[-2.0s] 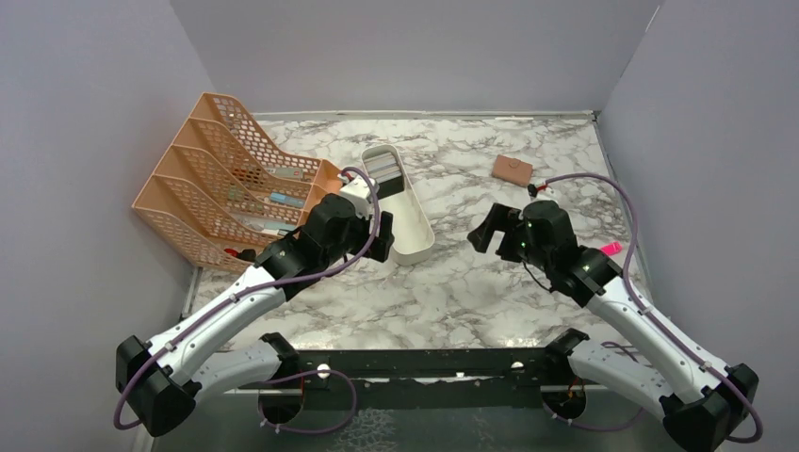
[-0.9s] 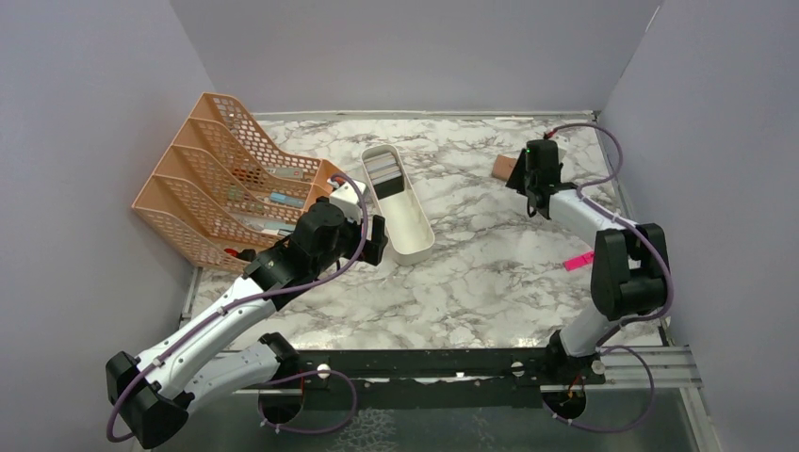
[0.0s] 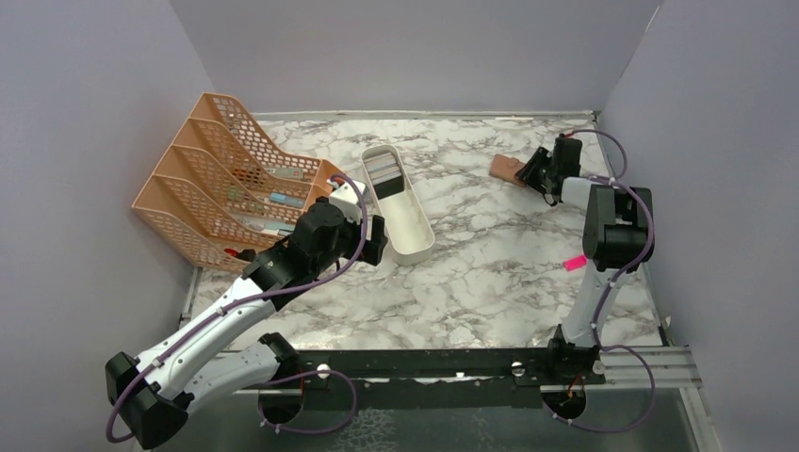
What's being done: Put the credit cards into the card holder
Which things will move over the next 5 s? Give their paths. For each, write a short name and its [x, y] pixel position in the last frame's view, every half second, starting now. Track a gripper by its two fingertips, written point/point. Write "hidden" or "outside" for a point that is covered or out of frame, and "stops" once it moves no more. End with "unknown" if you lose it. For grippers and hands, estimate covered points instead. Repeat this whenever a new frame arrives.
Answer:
brown leather card holder: [509, 170] [502, 185] [491, 236] [473, 263] [466, 273] [449, 275] stops
robot's left gripper: [351, 225]/[386, 238] [352, 226]/[383, 235] [380, 253]/[397, 249] [382, 249]/[402, 248] [376, 252]/[399, 254] [366, 253]/[389, 256] stops
robot's right gripper: [516, 176]/[524, 181] [518, 187]/[518, 187] [506, 237]/[506, 237] [479, 272]/[486, 277] [471, 257]/[491, 266] [450, 277]/[469, 279] [445, 290]/[461, 289] [446, 269]/[461, 267] [453, 268]/[455, 268] [452, 277]/[452, 277] [445, 263]/[457, 261]

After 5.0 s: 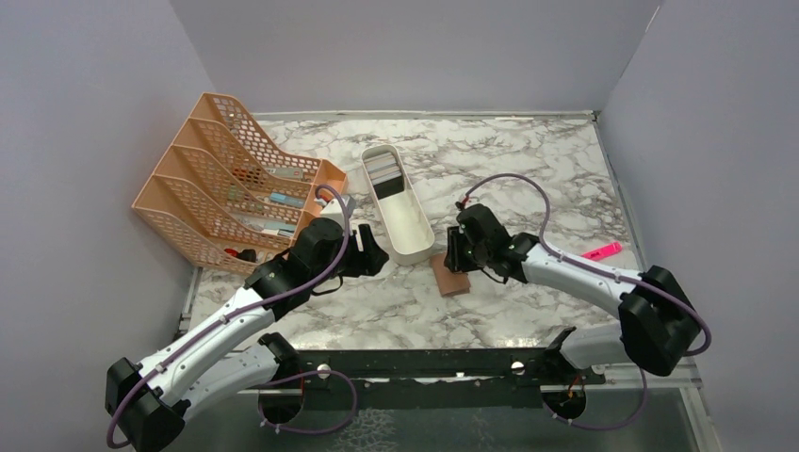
brown leather card holder: [451, 275] [450, 275] [449, 275] [431, 292] [429, 294] [429, 295] [429, 295] [426, 299] stops
robot's left gripper: [366, 254]/[387, 255] [365, 255]/[387, 256] [365, 254]/[387, 255] [365, 253]/[386, 255] [376, 271]/[395, 272] [375, 267]/[395, 269] [373, 266]/[393, 267] [392, 279]/[400, 279] [413, 285]/[416, 285] [418, 294]/[419, 294] [421, 294]/[422, 294]
robot's right gripper: [446, 263]/[457, 261] [448, 268]/[456, 266] [451, 266]/[454, 265] [433, 285]/[435, 285] [428, 285]/[432, 285] [423, 291]/[440, 288] [432, 286]/[433, 286] [425, 293]/[425, 293] [427, 303]/[440, 301] [431, 304]/[439, 303] [441, 299]/[441, 299]

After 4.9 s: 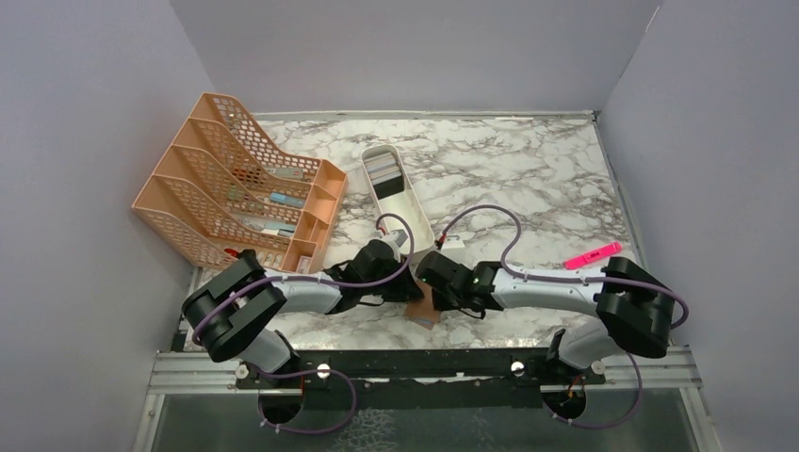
robot's left gripper: [421, 294]/[422, 294] [420, 294]/[425, 294] [404, 287]/[419, 288] [398, 287]/[416, 289] [400, 290]/[400, 290] [406, 283]/[406, 283] [398, 292]/[398, 292] [397, 294]/[397, 294] [395, 294]/[399, 294] [392, 293]/[403, 291] [388, 294]/[404, 291]
robot's right gripper: [438, 299]/[439, 299] [452, 296]/[452, 296] [437, 280]/[437, 280] [433, 281]/[433, 281] [446, 290]/[454, 289] [417, 292]/[435, 291] [419, 297]/[439, 297] [411, 300]/[428, 301] [401, 302]/[410, 301] [402, 301]/[407, 301] [398, 308]/[408, 305]

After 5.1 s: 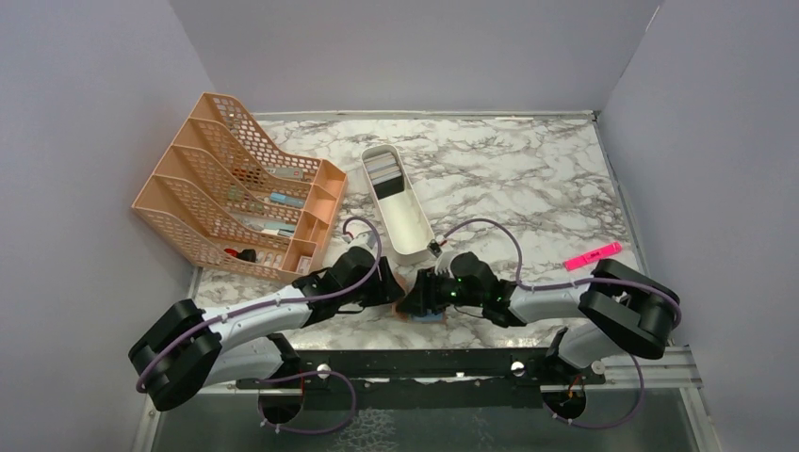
robot's left gripper: [389, 294]/[403, 292] [391, 292]/[392, 292] [390, 294]/[390, 294] [392, 294]/[393, 294] [388, 294]/[405, 291] [382, 284]/[400, 283] [383, 294]/[389, 294] [385, 289]/[393, 289] [388, 245]/[406, 246] [375, 195]/[393, 203] [378, 166]/[393, 178]
robot's right gripper: [397, 308]/[408, 304] [411, 300]/[418, 298] [419, 295]/[423, 294] [413, 298]/[417, 298] [406, 298]/[409, 298] [403, 297]/[407, 297] [419, 298]/[424, 298] [431, 299]/[435, 299] [431, 296]/[435, 296] [412, 300]/[418, 300] [411, 302]/[416, 301]

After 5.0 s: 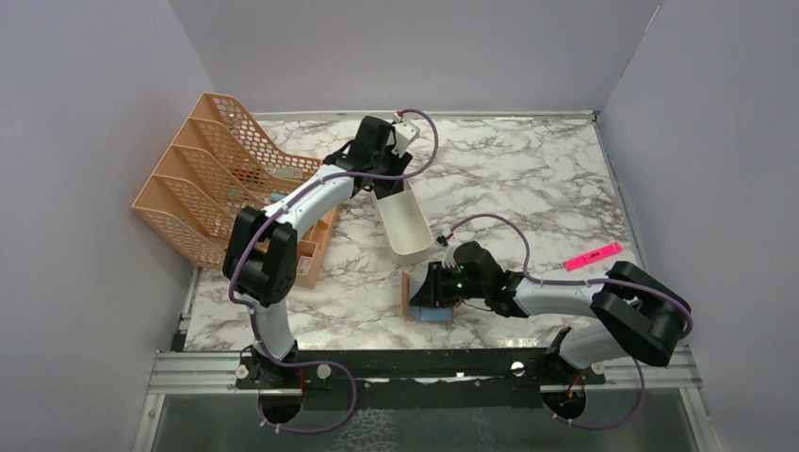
black credit card: [390, 186] [390, 186] [390, 186] [390, 186] hidden hidden [387, 182] [389, 198] [398, 245] [408, 273] [405, 275]
robot's left gripper: [377, 166]/[393, 177] [384, 166]/[397, 181] [381, 170]/[393, 185] [382, 174]/[389, 183] [386, 175]/[389, 180] [389, 177]/[389, 177] [388, 177]/[388, 177] [391, 158]/[391, 158] [396, 234]/[396, 234] [410, 267]/[410, 267] [405, 269]/[405, 269]

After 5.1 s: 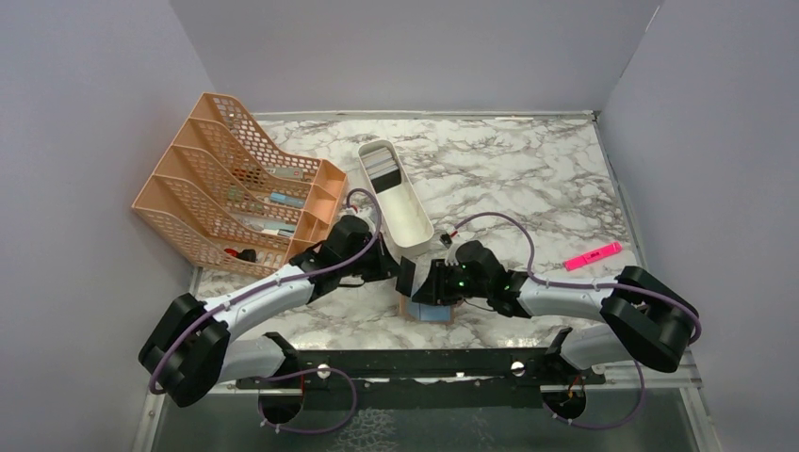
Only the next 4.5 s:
black credit card: [404, 276] [396, 280] [400, 294] [403, 294] [403, 295] stops
robot's left gripper: [403, 271]/[403, 271] [396, 275]/[396, 275] [398, 291]/[398, 291] [400, 287]/[400, 287] [399, 292]/[399, 292] stops
robot's right gripper: [413, 299]/[419, 298] [426, 295]/[432, 294] [434, 301]/[439, 301] [434, 301]/[439, 301] [434, 301]/[439, 301] [434, 301]/[438, 301] [433, 301]/[438, 301] [432, 301]/[437, 301] [432, 301]/[437, 301] [437, 304]/[442, 305]

